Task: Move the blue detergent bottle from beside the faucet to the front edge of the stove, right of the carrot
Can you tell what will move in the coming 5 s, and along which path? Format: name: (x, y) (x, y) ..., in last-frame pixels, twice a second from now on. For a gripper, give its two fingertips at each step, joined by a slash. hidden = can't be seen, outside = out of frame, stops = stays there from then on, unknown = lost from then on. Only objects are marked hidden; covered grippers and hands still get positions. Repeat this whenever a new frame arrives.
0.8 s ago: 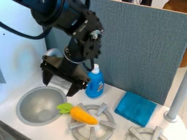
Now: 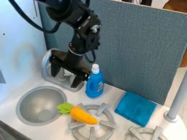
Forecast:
blue detergent bottle: (95, 82) (95, 82) (95, 82) (95, 82) (95, 82) (95, 82) (95, 82) (95, 78) (98, 88) (105, 111) (110, 127)
black robot gripper: (54, 77)/(72, 88) (64, 70)/(81, 79) (74, 63)/(90, 71) (81, 62)/(97, 68) (85, 65)/(101, 70) (86, 68)/(100, 72) (88, 70)/(98, 73) (88, 65)/(97, 68) (90, 74)/(99, 78) (96, 97)/(107, 102) (101, 112)/(113, 119)

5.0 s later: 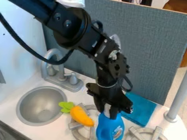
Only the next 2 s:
blue detergent bottle: (110, 127) (112, 132) (115, 137) (116, 139) (113, 138)
black robot gripper: (101, 112)/(113, 119) (105, 120)/(117, 127) (109, 128)/(122, 135) (110, 130)/(124, 137) (104, 132)/(122, 138)

